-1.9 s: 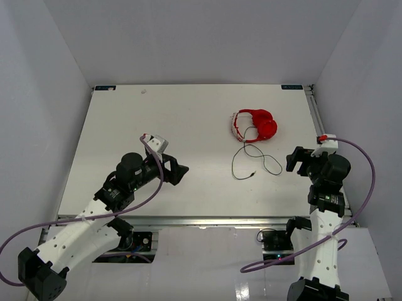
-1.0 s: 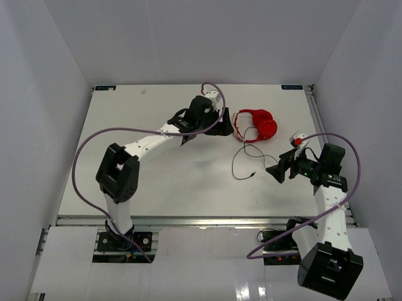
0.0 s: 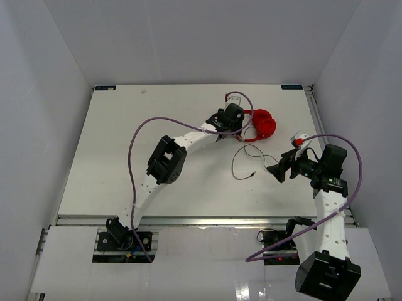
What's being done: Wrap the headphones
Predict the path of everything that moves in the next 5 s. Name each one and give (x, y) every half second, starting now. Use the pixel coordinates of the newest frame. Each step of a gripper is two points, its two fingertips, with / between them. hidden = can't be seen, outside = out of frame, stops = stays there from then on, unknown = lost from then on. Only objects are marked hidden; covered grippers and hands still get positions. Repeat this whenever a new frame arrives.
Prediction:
red headphones: (256, 125) (256, 129) (245, 135) (220, 142) (212, 134) (213, 125) (209, 121) (205, 107) (198, 90) (211, 105) (232, 132)
thin black headphone cable: (253, 157) (252, 158) (248, 162) (246, 165) (246, 164) (243, 162) (241, 159) (237, 149) (230, 139) (237, 150) (244, 161)
robot's left gripper: (225, 126)/(237, 128) (231, 126)/(238, 127) (228, 130)/(229, 130) (190, 132)/(191, 132) (183, 133)/(185, 133) (186, 121)/(187, 121) (181, 119)/(182, 118) (181, 112)/(182, 111) (175, 102)/(176, 101) (189, 104)/(190, 103) (211, 131)/(213, 130)
robot's right gripper: (267, 167)/(281, 155) (268, 167)/(282, 155) (271, 166)/(286, 155) (269, 170)/(282, 157) (250, 170)/(255, 151) (230, 155)/(234, 136) (227, 155)/(233, 135) (222, 166)/(223, 154) (223, 168)/(223, 167) (241, 140)/(241, 140) (254, 149)/(254, 149)

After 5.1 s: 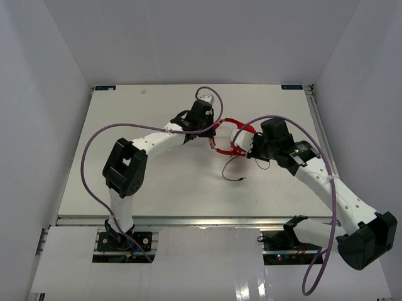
red headphones: (235, 137) (234, 153) (233, 159) (232, 164) (234, 162) (243, 129) (247, 105) (239, 87) (219, 72) (201, 70) (189, 68)
thin black headphone cable: (244, 161) (247, 160) (249, 159) (244, 157) (241, 155) (234, 145) (234, 140) (238, 125) (238, 111) (232, 111) (223, 104)
robot's left gripper: (213, 132)/(215, 132) (213, 140)/(214, 140) (214, 142)/(215, 143) (215, 145)/(216, 146) (217, 144)/(218, 145) (220, 111)/(222, 112) (219, 93)/(220, 93) (209, 82)/(210, 82) (184, 69)/(185, 68) (169, 72)/(171, 71) (155, 66)/(157, 65)
robot's right gripper: (254, 149)/(254, 148) (261, 139)/(261, 139) (252, 141)/(252, 141) (248, 144)/(248, 143) (242, 146)/(243, 143) (234, 146)/(234, 140) (225, 146)/(223, 138) (223, 157)/(220, 152) (222, 172)/(219, 161) (222, 177)/(221, 167) (221, 176)/(221, 167)

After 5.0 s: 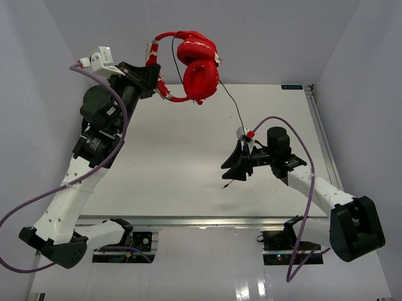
red headphones: (188, 67) (192, 87) (194, 91) (196, 89) (195, 84) (190, 81) (191, 82) (194, 84) (203, 89) (208, 96) (215, 113)
thin black headphone cable: (224, 103) (209, 117) (197, 117) (199, 114) (205, 118) (201, 119) (203, 121) (206, 123) (215, 125) (219, 128) (225, 135)
robot's left gripper: (156, 65)/(158, 64) (161, 72)/(162, 72) (166, 73)/(167, 73) (169, 71)/(171, 72) (167, 70)/(168, 69) (159, 68)/(160, 68) (162, 69)/(164, 69) (164, 70)/(165, 70) (169, 80)/(171, 79) (177, 95)/(179, 94) (191, 114)/(193, 114)
robot's right gripper: (221, 176)/(221, 167) (221, 174)/(220, 166) (221, 172)/(219, 163) (213, 153)/(214, 134) (208, 164)/(207, 149) (211, 168)/(210, 168) (212, 170)/(212, 170) (214, 171)/(214, 171) (221, 162)/(221, 161) (233, 167)/(233, 167) (239, 155)/(239, 154)

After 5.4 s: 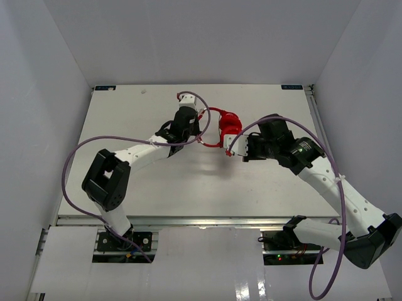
red headphones: (222, 128) (228, 150) (225, 153) (219, 149) (213, 146) (212, 146) (212, 147) (210, 146) (215, 141) (222, 145) (229, 159)
thin black headphone cable: (230, 140) (237, 166) (237, 174) (233, 172) (229, 169) (227, 167) (227, 167) (227, 167) (222, 162) (228, 153) (234, 154)
robot's left gripper: (196, 123)/(198, 123) (204, 145)/(205, 145) (199, 140)/(201, 140) (191, 141)/(193, 141) (184, 141)/(186, 141) (185, 143)/(186, 143) (185, 144)/(186, 144) (184, 145)/(185, 144) (188, 140)/(189, 140) (198, 143)/(199, 143) (207, 150)/(209, 150)
robot's right gripper: (246, 147)/(246, 147) (255, 133)/(255, 133) (252, 164)/(251, 146) (256, 209)/(246, 191) (245, 193)/(240, 180) (241, 185)/(237, 174) (240, 184)/(237, 174) (239, 179)/(238, 177) (233, 182)/(233, 182) (237, 156)/(237, 155) (242, 136)/(242, 136)

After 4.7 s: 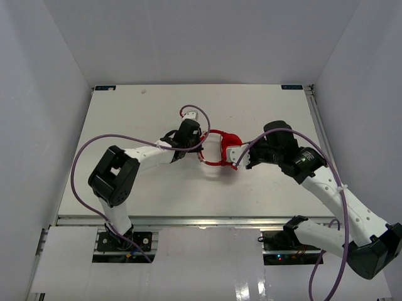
red headphones: (223, 148) (232, 164) (232, 167) (234, 156) (237, 142) (247, 123) (246, 108) (240, 103) (239, 110) (228, 135) (236, 155)
thin black headphone cable: (231, 150) (235, 157) (240, 152) (239, 150) (241, 144) (247, 127) (244, 115) (237, 114) (235, 122) (231, 143) (239, 164)
robot's left gripper: (200, 145)/(201, 145) (210, 153)/(211, 154) (210, 152)/(211, 153) (210, 138)/(212, 138) (212, 122)/(214, 122) (220, 99)/(222, 100) (211, 92)/(213, 92) (200, 87)/(202, 87) (208, 104)/(210, 104) (204, 129)/(205, 129) (214, 149)/(215, 149)
robot's right gripper: (241, 147)/(241, 147) (246, 130)/(246, 130) (259, 124)/(259, 123) (241, 142)/(241, 142) (237, 144)/(237, 144) (237, 143)/(237, 139) (236, 147)/(237, 144) (235, 147)/(235, 147) (234, 153)/(235, 153) (240, 152)/(240, 152) (234, 154)/(234, 154)

